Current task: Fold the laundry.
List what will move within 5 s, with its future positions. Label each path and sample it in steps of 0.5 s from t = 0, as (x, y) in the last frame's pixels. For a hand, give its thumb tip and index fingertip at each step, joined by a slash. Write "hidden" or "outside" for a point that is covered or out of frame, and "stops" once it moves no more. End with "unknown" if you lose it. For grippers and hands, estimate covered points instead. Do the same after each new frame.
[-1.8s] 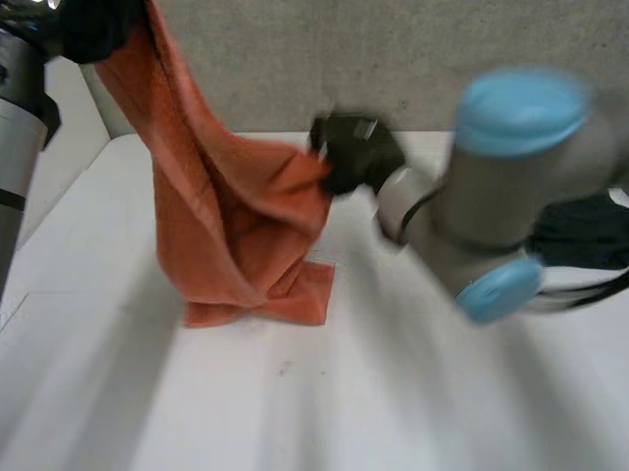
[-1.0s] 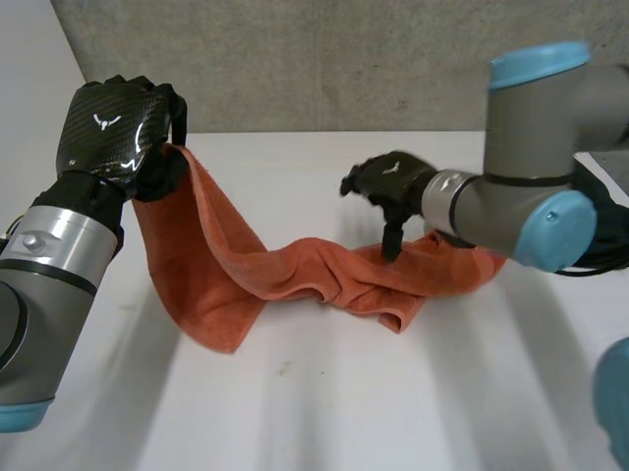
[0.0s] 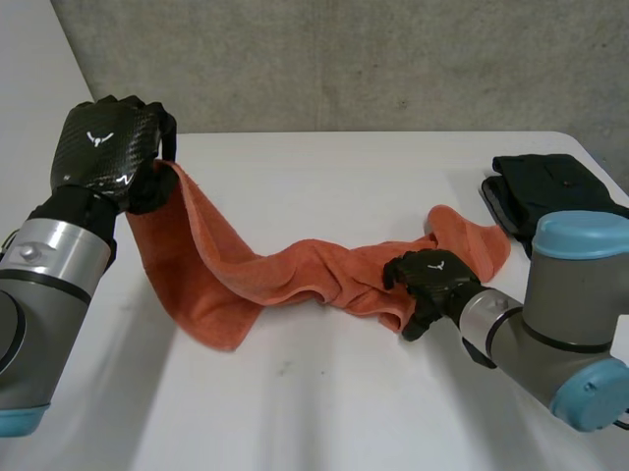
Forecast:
orange towel: (293, 265) (290, 257) (289, 235) (301, 154) (312, 73) (313, 202) (326, 295) (338, 271) (343, 268) (345, 270) (374, 276)
left robot hand: (171, 176)/(169, 160) (158, 166)/(155, 149) (142, 147)/(138, 129) (117, 86)/(114, 70) (92, 26)/(89, 12) (130, 220)/(135, 199) (124, 327)/(142, 297) (155, 253)/(168, 225) (172, 238)/(189, 166) (182, 260)/(198, 173) (183, 266)/(198, 177)
right robot hand: (408, 337)/(388, 286) (430, 261)/(414, 225) (455, 185)/(444, 162) (496, 102)/(486, 88) (537, 19)/(527, 15) (492, 216)/(467, 191) (532, 330)/(495, 299) (501, 250)/(477, 222) (510, 239)/(493, 172) (534, 285)/(523, 253) outside

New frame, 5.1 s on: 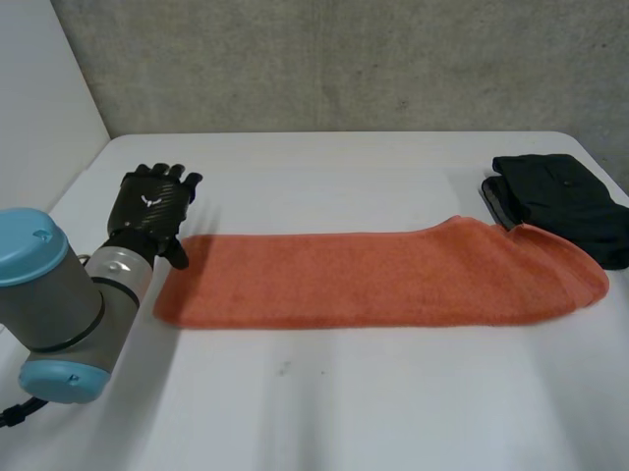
orange towel: (381, 278) (381, 278) (381, 278) (381, 278) (381, 278) (389, 278) (410, 280) (415, 283) (352, 289) (336, 290) (335, 290)
left robot hand: (183, 266)/(198, 177) (183, 272)/(199, 182) (184, 274)/(200, 184) (185, 276)/(200, 185) (185, 276)/(200, 185) (185, 276)/(200, 185) (184, 276)/(199, 184) (174, 261)/(186, 168) (170, 252)/(181, 157) (257, 304)/(279, 219) (254, 316)/(279, 230)
right robot hand: outside (615, 317)/(593, 253) (591, 329)/(560, 268) (604, 304)/(582, 270) (592, 310)/(567, 266) (596, 304)/(576, 264) (627, 280)/(622, 263) (522, 195)/(501, 171) (338, 292)/(279, 239) (410, 354)/(373, 289) (442, 349)/(420, 296)

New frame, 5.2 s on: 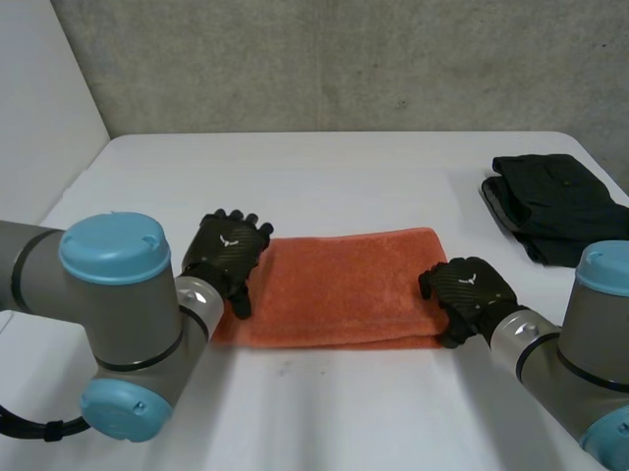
orange towel: (334, 290) (325, 303) (307, 325) (307, 326) (307, 326) (307, 326) (307, 324) (312, 313) (316, 303) (366, 278) (403, 260)
left robot hand: (244, 315)/(268, 228) (231, 290)/(249, 196) (216, 261)/(223, 162) (275, 329)/(293, 235) (259, 343)/(276, 248) (280, 295)/(313, 192) (299, 253)/(347, 143) (298, 258)/(346, 150) (298, 263)/(345, 156) (294, 265)/(340, 158) (292, 268)/(337, 161)
right robot hand: (444, 342)/(426, 295) (403, 341)/(369, 297) (311, 367)/(244, 295) (366, 329)/(332, 248) (356, 336)/(314, 256) (375, 352)/(334, 267) (388, 363)/(350, 276) (370, 353)/(336, 280) (352, 343)/(321, 283) (405, 314)/(374, 263) (447, 297)/(414, 249)

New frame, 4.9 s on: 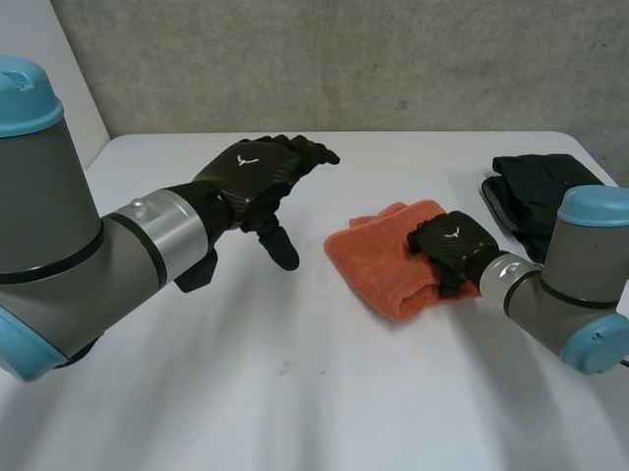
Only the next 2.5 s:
orange towel: (403, 260) (403, 260) (405, 255) (407, 246) (452, 218) (546, 167)
left robot hand: (292, 267)/(337, 160) (294, 271)/(337, 165) (294, 272)/(336, 167) (292, 281)/(335, 176) (293, 284)/(335, 179) (295, 290)/(336, 185)
right robot hand: (446, 293)/(414, 248) (448, 305)/(415, 252) (446, 289)/(418, 238) (450, 269)/(424, 229) (492, 227)/(465, 188) (585, 167)/(562, 128)

